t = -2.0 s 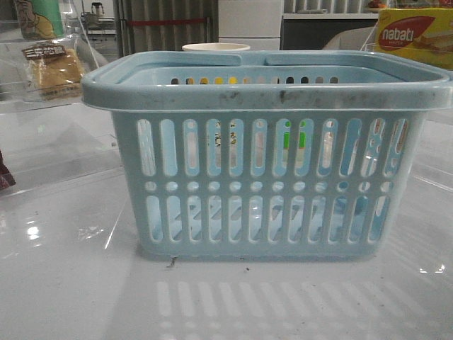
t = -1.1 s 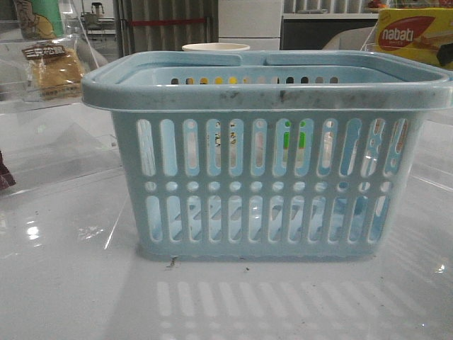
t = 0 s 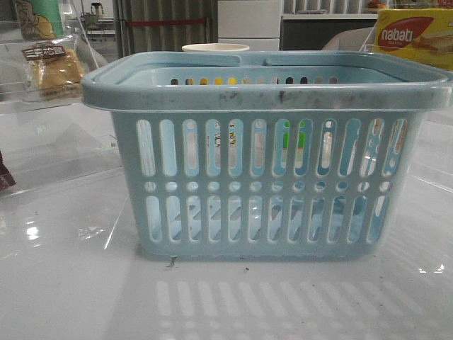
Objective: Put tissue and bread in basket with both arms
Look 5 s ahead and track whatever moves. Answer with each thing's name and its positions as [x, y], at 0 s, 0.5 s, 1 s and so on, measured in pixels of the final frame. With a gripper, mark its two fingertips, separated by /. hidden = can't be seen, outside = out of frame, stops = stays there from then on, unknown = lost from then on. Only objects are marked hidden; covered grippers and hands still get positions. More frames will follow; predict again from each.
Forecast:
packaged bread: [54, 71] [54, 71] [54, 71] [54, 71] [54, 71] [54, 71] [54, 71] [56, 70] [54, 52] hidden hidden
black tissue pack: hidden hidden [317, 202] [317, 204] [318, 207] [318, 210] stops
left gripper: outside outside outside outside outside outside [11, 72]/[63, 75] [27, 75]/[60, 78] [34, 56]/[47, 58] outside outside

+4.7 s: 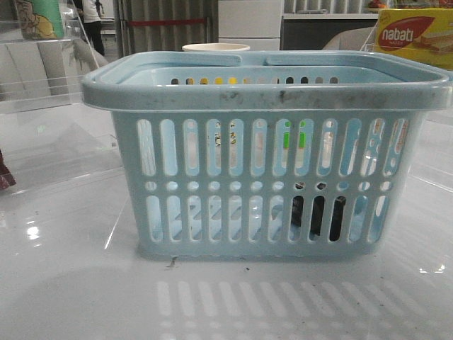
packaged bread: hidden hidden hidden [249, 119] [233, 180] stops
left gripper: outside outside outside [224, 101]/[242, 99] [212, 100]/[253, 98] outside outside outside outside outside outside

